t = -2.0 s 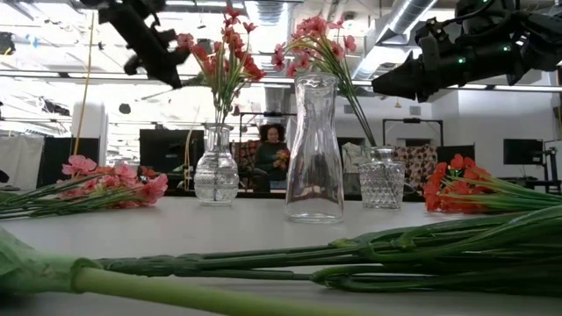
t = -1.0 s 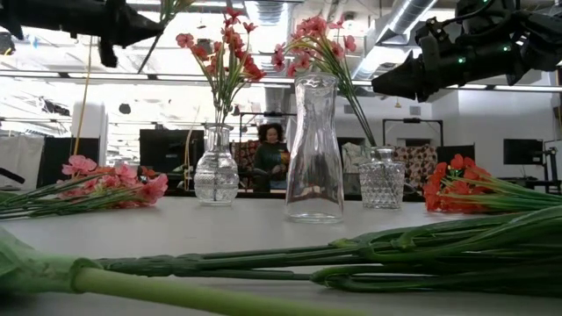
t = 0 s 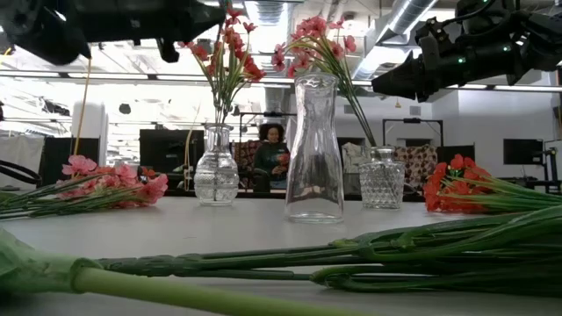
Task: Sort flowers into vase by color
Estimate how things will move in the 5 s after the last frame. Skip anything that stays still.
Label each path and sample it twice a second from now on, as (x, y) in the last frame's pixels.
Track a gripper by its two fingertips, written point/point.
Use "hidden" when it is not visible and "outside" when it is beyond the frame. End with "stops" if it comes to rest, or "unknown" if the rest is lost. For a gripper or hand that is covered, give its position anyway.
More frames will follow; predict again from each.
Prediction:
red flower bunch: (227, 4) (241, 29) (244, 38) (248, 47) (252, 56) (250, 62) (243, 73) (236, 85) (230, 92) stops
robot's left gripper: (226, 15)/(226, 15) (240, 53)/(240, 53) (241, 57)/(241, 57) (244, 68)/(244, 68) (246, 79)/(246, 79) (243, 81)/(243, 81) (233, 80)/(238, 80) (211, 81)/(226, 80) (194, 78)/(210, 78) stops
robot's right gripper: (373, 82)/(374, 89) (373, 83)/(374, 89) (373, 82)/(374, 89) (373, 83)/(374, 89) (373, 83)/(374, 89) (373, 83)/(374, 89) (373, 83)/(374, 89) (373, 82)/(374, 89) (370, 76)/(372, 83) (384, 69)/(383, 78) (449, 86)/(448, 101)

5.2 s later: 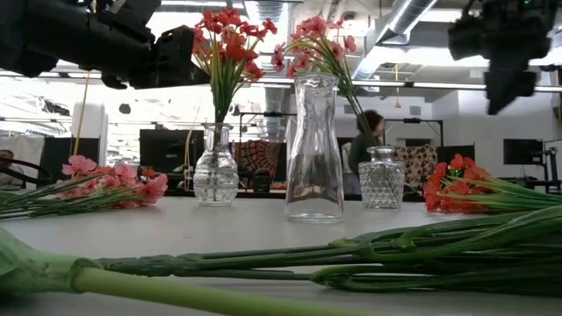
red flower bunch: (499, 189) (499, 189) (498, 191) (495, 190) (493, 186) (485, 170) (450, 88) (411, 26) (386, 12) (362, 8) (333, 4)
robot's left gripper: (193, 81)/(209, 80) (195, 83)/(210, 82) (197, 82)/(212, 81) (197, 82)/(212, 81) (196, 82)/(212, 81) (197, 82)/(212, 81) (211, 77)/(224, 70) (231, 57)/(240, 41) (291, 18)/outside outside outside
robot's right gripper: (487, 97)/(490, 112) (536, 148)/(544, 155) (552, 194)/(558, 191) (556, 225)/(560, 217) (549, 211)/(550, 211) (530, 184)/(530, 184) (446, 94)/(446, 97) (394, 5)/(392, 8) outside outside outside

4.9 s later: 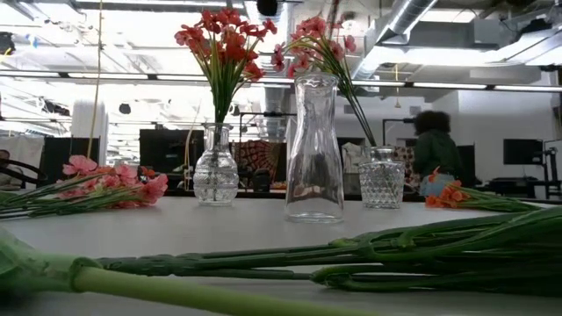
red flower bunch: (335, 4) (323, 4) hidden hidden hidden (187, 8) (193, 19) (204, 42) (209, 67) (210, 83) (213, 91)
robot's left gripper: outside outside outside outside outside (192, 2)/(192, 2) (206, 34)/(206, 34) (216, 54)/(216, 54) (213, 76)/(218, 72) (207, 89)/(218, 82) (189, 95)/(197, 87)
robot's right gripper: outside outside outside outside outside outside (348, 18)/(345, 29) (345, 24)/(342, 34) (344, 20)/(341, 31) (360, 8)/(357, 22) (414, 63)/(418, 74)

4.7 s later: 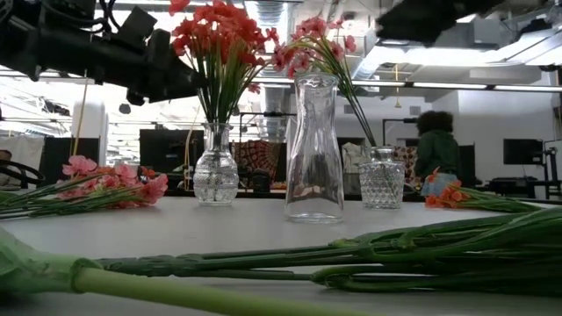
orange flower bunch: (487, 199) (487, 199) (487, 199) (487, 199) (487, 199) (484, 197) (480, 189) (472, 163) (453, 112) (432, 68) hidden
robot's left gripper: (200, 91)/(210, 84) (184, 105)/(190, 95) (183, 110)/(189, 99) stops
robot's right gripper: (379, 22)/(379, 35) (440, 99)/(450, 108) (482, 158)/(502, 159) (495, 187)/(515, 182) (501, 207)/(518, 201) (504, 211)/(512, 209) (499, 201)/(501, 200) (476, 168)/(479, 169) (449, 121)/(452, 123) (420, 52)/(421, 56) outside

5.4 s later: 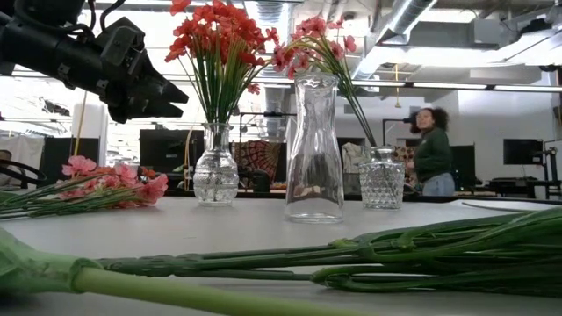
orange flower bunch: hidden hidden (338, 9) (338, 21) (337, 34) (334, 50) (331, 65) stops
robot's left gripper: (183, 113)/(188, 101) (183, 113)/(188, 101) (183, 113)/(188, 102) (183, 113)/(188, 102) (183, 113)/(187, 102) (184, 111)/(187, 99) (200, 60)/(196, 38) (242, 5)/outside outside (465, 46)/outside (415, 164)/(516, 125)
robot's right gripper: outside outside outside outside outside (374, 24)/(365, 40) (415, 38)/(403, 51) (430, 52)/(418, 63) (428, 47)/(416, 60) stops

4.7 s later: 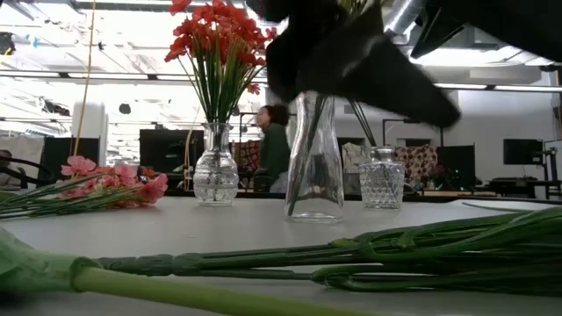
orange flower bunch: (421, 256) (421, 256) (421, 256) (421, 256) (395, 228) hidden hidden hidden hidden (312, 6) (325, 11)
thick light green flower stem: (132, 284) (132, 284) (132, 284) (132, 284) (118, 292) (93, 303) (83, 307) stops
robot's left gripper: (456, 117)/outside (402, 173)/(497, 140) (389, 257)/(489, 279) (408, 282)/(481, 308) (418, 251)/(422, 252) outside outside outside outside outside outside
robot's right gripper: (427, 46)/(416, 59) (426, 45)/(416, 59) (427, 46)/(416, 59) (424, 44)/(414, 58) (423, 43)/(413, 56) (427, 4)/(421, 20) outside/(430, 7) outside/(434, 14) stops

